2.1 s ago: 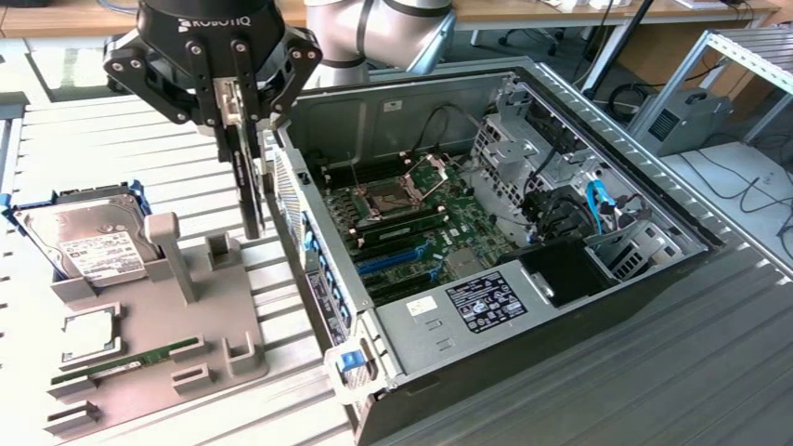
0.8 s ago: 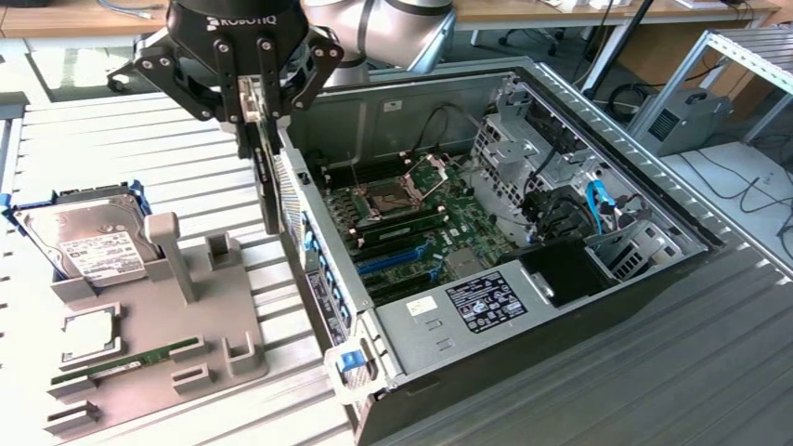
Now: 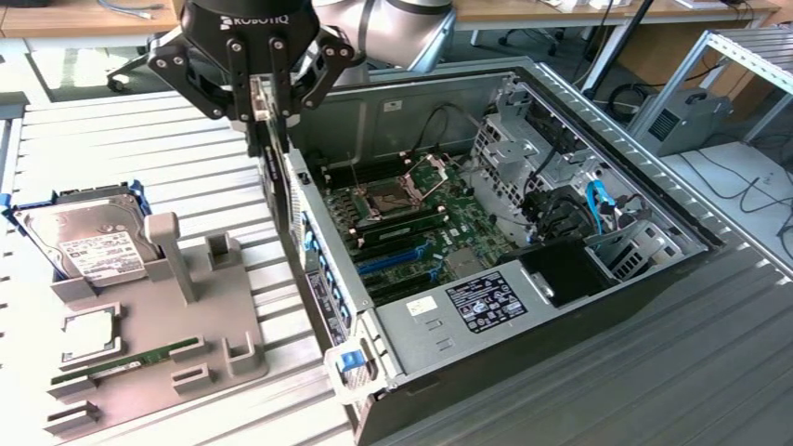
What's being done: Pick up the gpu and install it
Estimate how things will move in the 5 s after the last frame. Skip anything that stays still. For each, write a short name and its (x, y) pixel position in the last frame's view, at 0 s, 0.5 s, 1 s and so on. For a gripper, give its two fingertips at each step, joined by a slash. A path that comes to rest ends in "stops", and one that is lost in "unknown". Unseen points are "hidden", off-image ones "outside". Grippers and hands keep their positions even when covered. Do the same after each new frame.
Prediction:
graphics card: (274, 165) (280, 163) (283, 162) (287, 162) (290, 161) (294, 160) (297, 160) (301, 160) (304, 159) (307, 159) (313, 158)
gripper: (282, 148)/(261, 151) (286, 147)/(266, 150) (290, 146)/(270, 149) (294, 145)/(274, 148) (297, 145)/(277, 148) (301, 144)/(281, 147) (304, 144)/(285, 147) (308, 143)/(288, 146) (311, 143)/(291, 145) (314, 142)/(295, 145) (319, 141)/(299, 144)

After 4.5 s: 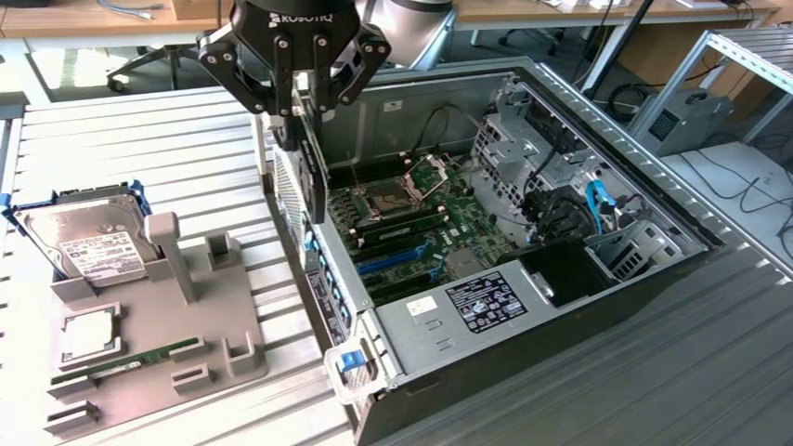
graphics card: (307, 159) (313, 158) (319, 157) (323, 157) (327, 156) (331, 156) (334, 156) (337, 156) (340, 156) stops
gripper: (314, 142)/(295, 145) (319, 141)/(299, 144) (324, 141)/(305, 143) (329, 140)/(310, 142) (332, 139)/(313, 142) (334, 139)/(315, 142) (336, 139)/(318, 141) (340, 138)/(321, 140) (342, 137)/(324, 140) (345, 137)/(327, 140) (349, 136)/(330, 139)

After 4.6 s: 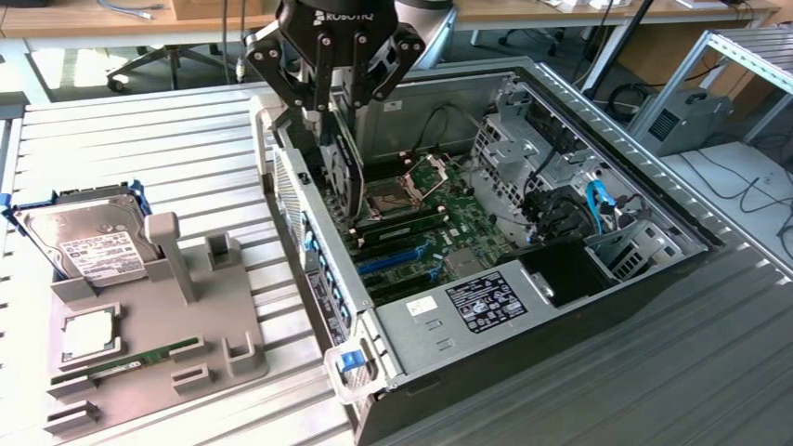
graphics card: (343, 156) (346, 156) (349, 156) (353, 156) (356, 156) (359, 156) (363, 156) (367, 156) (369, 156) stops
gripper: (346, 137)/(328, 139) (349, 136)/(331, 139) (353, 136)/(335, 138) (356, 136)/(338, 139) (359, 137)/(341, 139) (364, 137)/(347, 140) (367, 137)/(349, 140) (369, 138)/(351, 140) (371, 138)/(353, 141) stops

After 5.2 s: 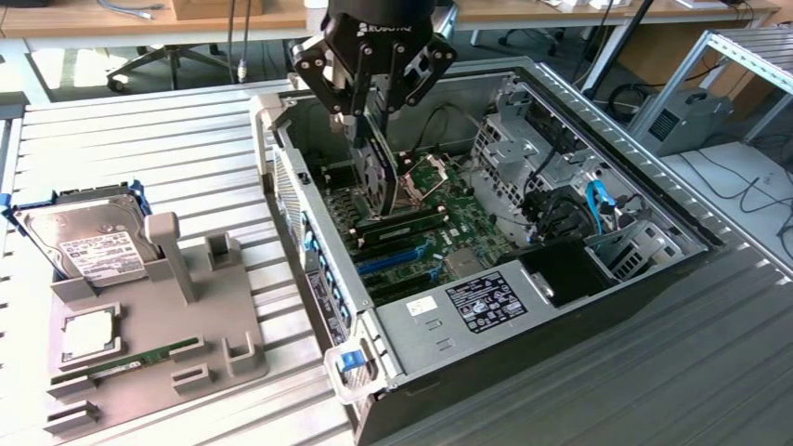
graphics card: (375, 157) (377, 158) (378, 158) (379, 158) (380, 159) (382, 159) (384, 159) (385, 159) (388, 159) stops
gripper: (376, 140)/(359, 142) (378, 140)/(361, 143) (379, 141)/(362, 143) (380, 141)/(363, 143) (381, 141)/(364, 144) (382, 141)/(366, 144) (384, 141)/(367, 144) (386, 141)/(370, 144) (389, 141)/(373, 144) stops

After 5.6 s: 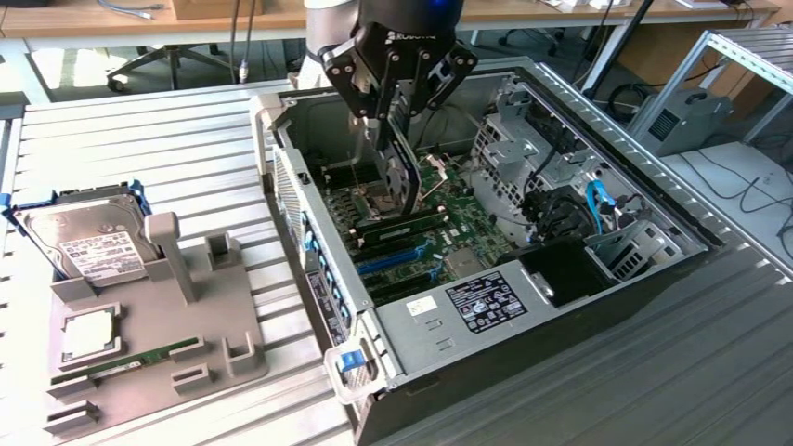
graphics card: (395, 160) (398, 160) (400, 160) (403, 160) (406, 160) (409, 160) (411, 160) (412, 160) (415, 160) stops
gripper: (397, 142)/(380, 144) (399, 142)/(383, 144) (401, 142)/(385, 144) (404, 142)/(388, 144) (406, 142)/(391, 144) (409, 142)/(393, 144) (411, 142)/(396, 144) (413, 142)/(398, 144) (416, 142)/(400, 144) stops

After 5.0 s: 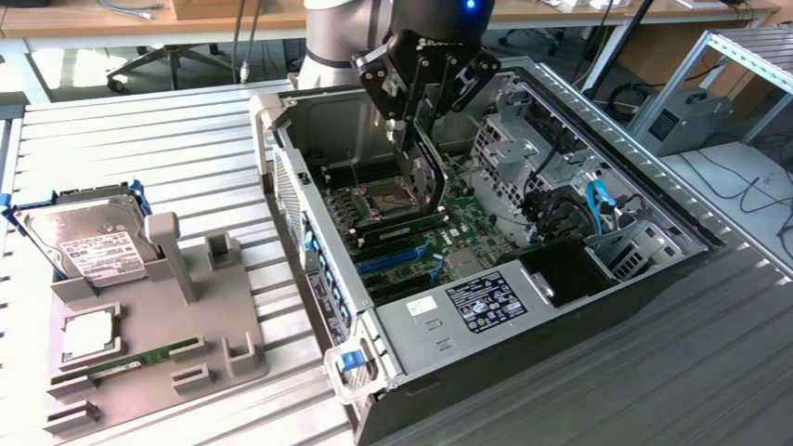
graphics card: (420, 160) (422, 160) (424, 160) (426, 160) (429, 160) (431, 161) (433, 161) (435, 161) (437, 161) (439, 161) (446, 160)
gripper: (420, 142)/(405, 145) (423, 142)/(408, 145) (425, 142)/(410, 145) (427, 142)/(412, 145) (429, 143)/(414, 145) (431, 143)/(416, 145) (433, 143)/(418, 146) (435, 144)/(420, 146) (437, 144)/(422, 146) (440, 144)/(425, 146) (444, 144)/(430, 146)

